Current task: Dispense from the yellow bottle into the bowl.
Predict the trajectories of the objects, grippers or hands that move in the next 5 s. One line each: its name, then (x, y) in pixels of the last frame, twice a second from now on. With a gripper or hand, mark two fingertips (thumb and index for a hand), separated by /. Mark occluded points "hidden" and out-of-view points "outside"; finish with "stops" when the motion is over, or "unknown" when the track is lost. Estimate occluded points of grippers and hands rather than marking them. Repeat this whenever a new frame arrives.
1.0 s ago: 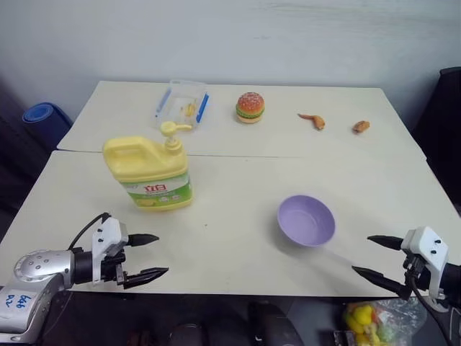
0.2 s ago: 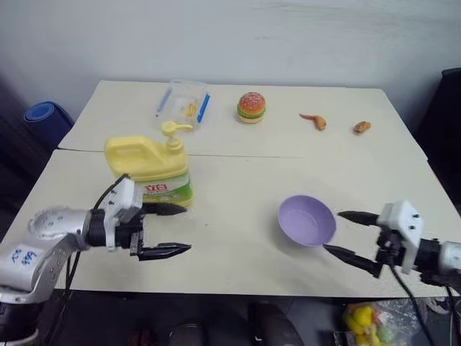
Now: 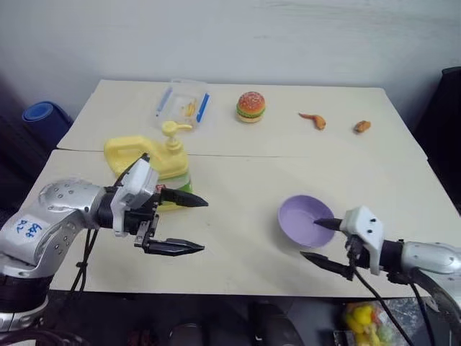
purple bowl: (306, 221) (306, 220) (307, 219) (300, 206) (251, 158) (223, 140) (198, 134) (186, 131) (174, 128) (170, 127) (171, 127)
yellow pump bottle: (151, 172) (151, 172) (151, 172) (149, 172) (143, 172) (130, 175) (122, 177) stops
left gripper: (209, 205)/(205, 248) (219, 219)/(203, 265) (220, 213)/(206, 259) (217, 200)/(207, 239) (177, 149)/(175, 159) (140, 114)/(140, 117) (137, 113)/(137, 116) (137, 116)/(137, 119) (137, 120)/(137, 123) (140, 122)/(140, 126) (141, 124)/(141, 128)
right gripper: (313, 222)/(300, 252) (299, 229)/(289, 252) (294, 232)/(288, 244) (289, 221)/(282, 227) (249, 174)/(244, 184) (225, 157)/(221, 168) (204, 150)/(201, 163) (194, 147)/(191, 160) (183, 143)/(181, 158) (180, 142)/(177, 156) (180, 142)/(178, 156)
human hand: outside outside outside (458, 189)/(448, 198) (451, 179)/(444, 189) (439, 169)/(432, 179) (430, 163)/(424, 173) (431, 164)/(424, 174) stops

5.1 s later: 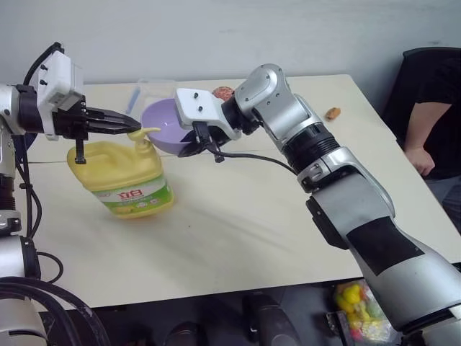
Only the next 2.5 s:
purple bowl: (171, 127) (173, 131) (176, 138) (207, 156) (244, 179) (279, 200)
yellow pump bottle: (124, 177) (127, 180) (129, 183) (139, 178) (151, 173) (158, 168)
left gripper: (141, 125)/(141, 128) (143, 128)/(143, 131) (144, 138)/(144, 141) (145, 147)/(142, 163) (144, 158)/(139, 191) (151, 182)/(145, 230)
right gripper: (180, 142)/(178, 156) (181, 144)/(179, 159) (184, 151)/(181, 165) (210, 170)/(207, 183) (243, 194)/(238, 205) (272, 217)/(266, 224)

